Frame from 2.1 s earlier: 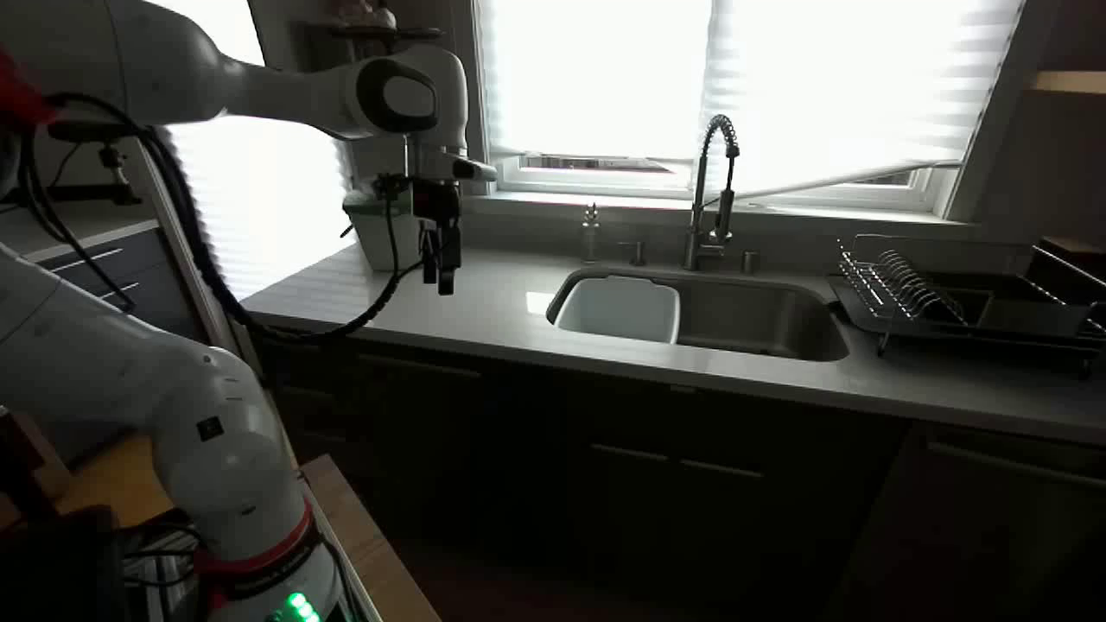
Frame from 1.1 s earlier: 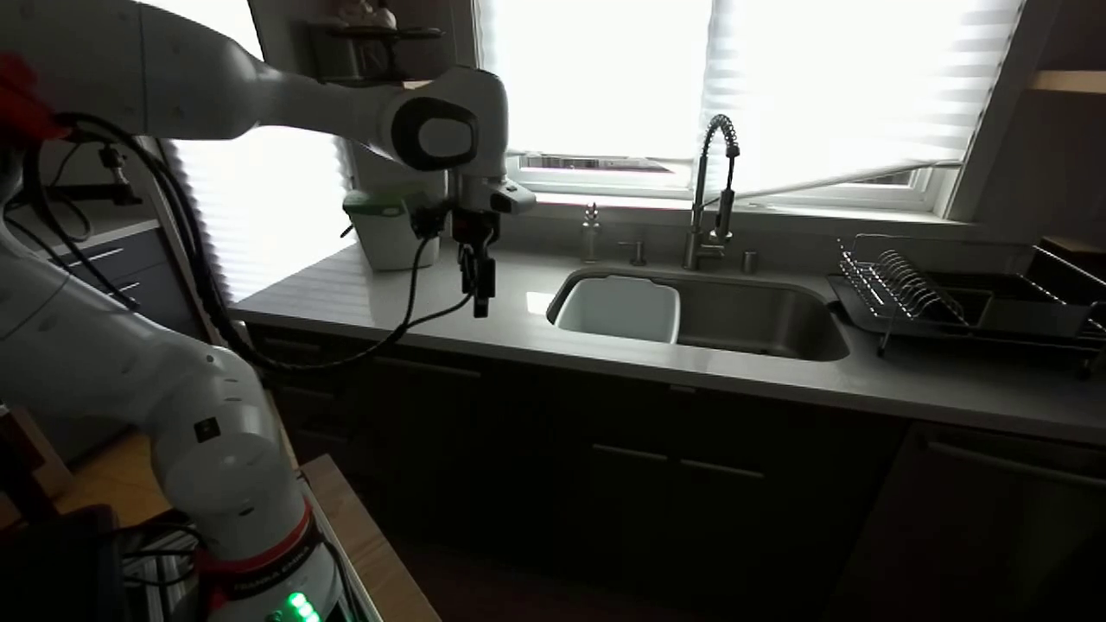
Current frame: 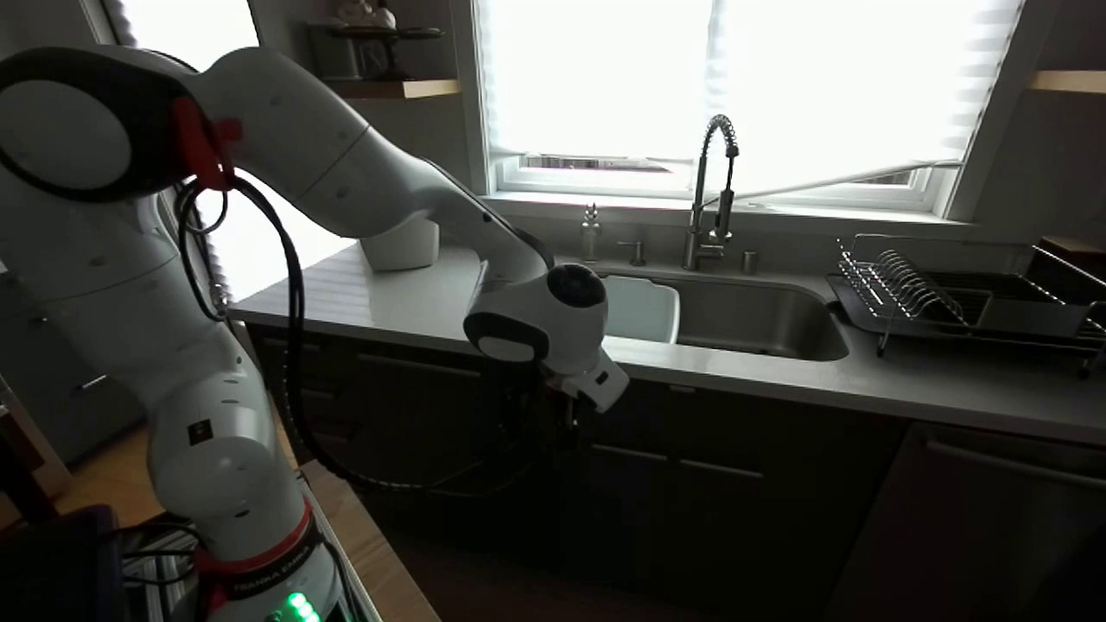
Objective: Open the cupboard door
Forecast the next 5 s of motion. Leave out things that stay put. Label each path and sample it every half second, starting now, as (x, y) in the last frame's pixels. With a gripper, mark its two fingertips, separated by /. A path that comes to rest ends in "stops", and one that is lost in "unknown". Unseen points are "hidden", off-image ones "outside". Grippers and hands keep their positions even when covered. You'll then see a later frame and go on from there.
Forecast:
dark cupboard door with metal handle: (617, 498) (617, 498) (617, 498) (617, 498) (617, 498) (617, 498) (617, 498) (617, 498) (616, 500) (611, 510) (598, 522)
gripper: (564, 444)/(560, 399) (568, 444)/(564, 399) (590, 459)/(588, 415) (615, 478)/(609, 435) (637, 489)/(636, 446) (640, 489)/(638, 447) (646, 486)/(644, 445) (648, 491)/(649, 452) (646, 500)/(652, 462) (634, 517)/(648, 480) (607, 534)/(634, 501)

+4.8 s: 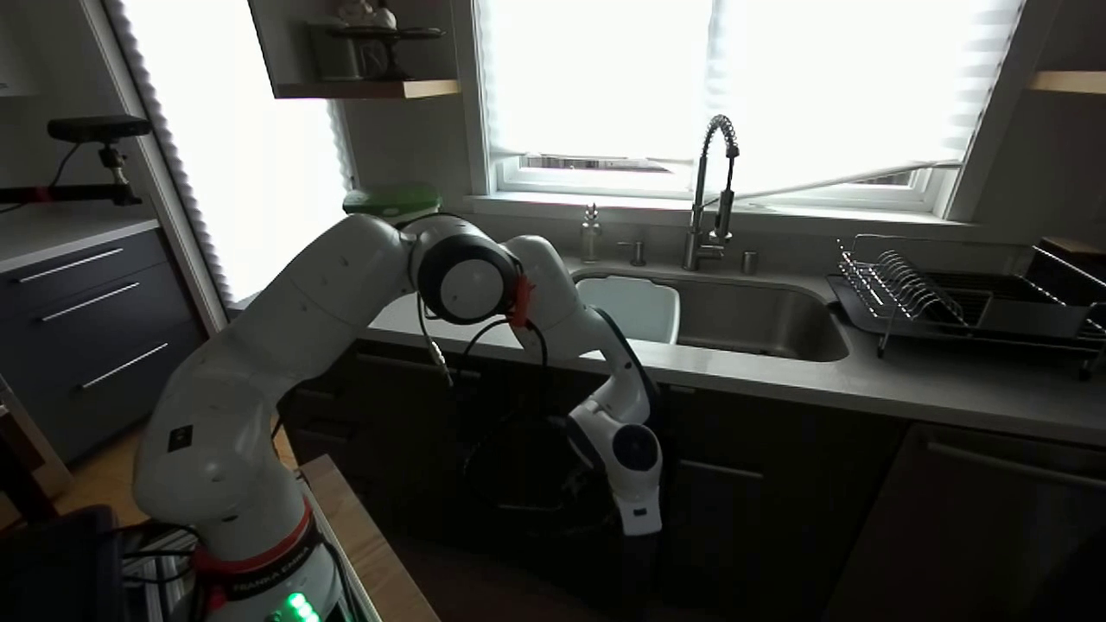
dark cupboard door with metal handle: (605, 520) (587, 525) (569, 530) (555, 534) (555, 534) (555, 534) (555, 534) (553, 534) (550, 534) stops
gripper: (620, 524)/(642, 490) (580, 548)/(615, 521) (529, 557)/(574, 543) (503, 555)/(549, 550) (521, 528)/(567, 514) (552, 474)/(591, 445) (579, 493)/(605, 457) (589, 508)/(593, 492) (575, 519)/(575, 519) (544, 520)/(544, 519) (528, 511)/(528, 510)

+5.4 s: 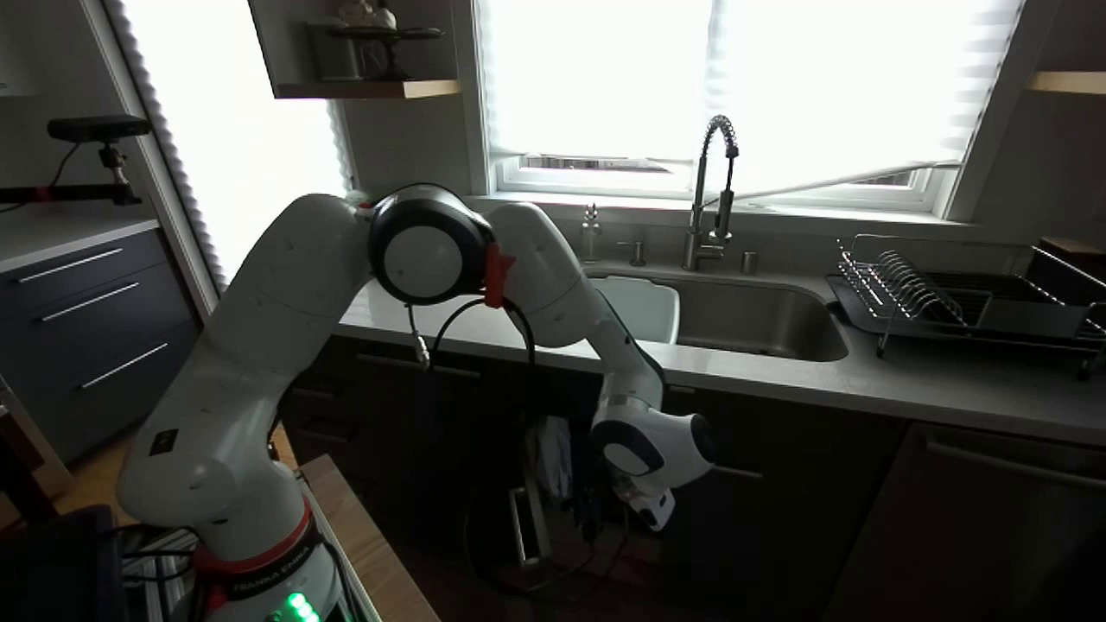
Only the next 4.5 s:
dark cupboard door with metal handle: (541, 532) (541, 532) (541, 532) (541, 532) (530, 531) (519, 529) (507, 528) stops
gripper: (565, 509)/(565, 508) (570, 511)/(570, 510) (567, 509)/(567, 509) (554, 522)/(554, 521) (533, 529)/(533, 529) (509, 528)/(509, 528) (514, 529)/(514, 528) (550, 516)/(548, 504) (560, 503)/(550, 469) (563, 482)/(547, 443)

